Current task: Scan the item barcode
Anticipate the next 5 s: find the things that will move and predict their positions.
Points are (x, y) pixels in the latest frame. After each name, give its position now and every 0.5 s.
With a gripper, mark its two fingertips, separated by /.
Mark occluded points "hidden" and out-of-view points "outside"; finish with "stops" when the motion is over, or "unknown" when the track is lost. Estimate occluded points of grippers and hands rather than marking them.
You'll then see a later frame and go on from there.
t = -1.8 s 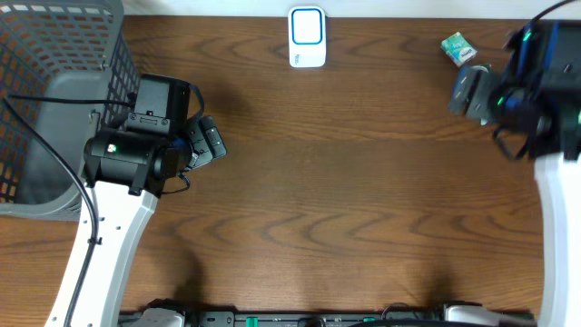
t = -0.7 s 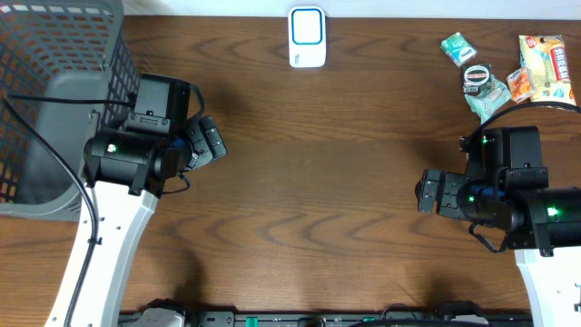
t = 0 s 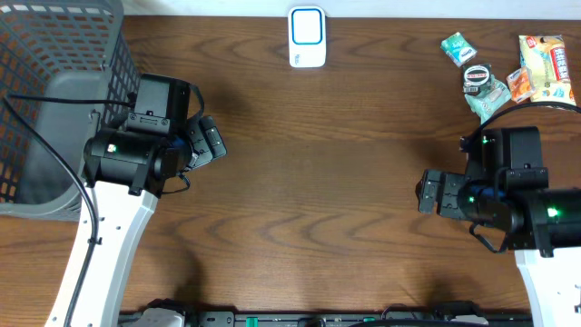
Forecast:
robot's right gripper: (419, 188)/(471, 197) (427, 186)/(480, 189) (425, 199)/(479, 195) (420, 196)/(473, 190) (410, 191)/(462, 179) (414, 182)/(467, 174) (412, 187)/(461, 183) (418, 186)/(468, 184) stops

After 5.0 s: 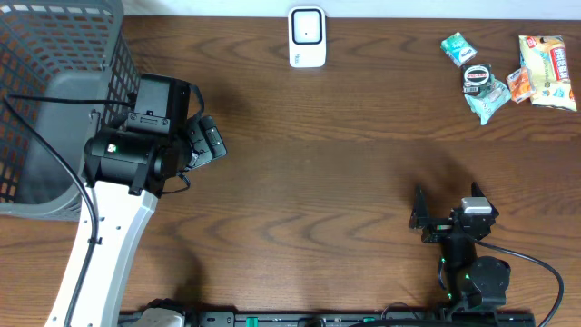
robot's left gripper: (163, 160)/(211, 140) (163, 160)/(211, 140) (163, 160)/(211, 140) (163, 160)/(211, 140) (163, 160)/(211, 140) (163, 161)/(211, 140) (155, 171)/(204, 152) (161, 162)/(211, 161) (150, 180)/(198, 178) (146, 175)/(194, 175) (153, 186)/(199, 184)

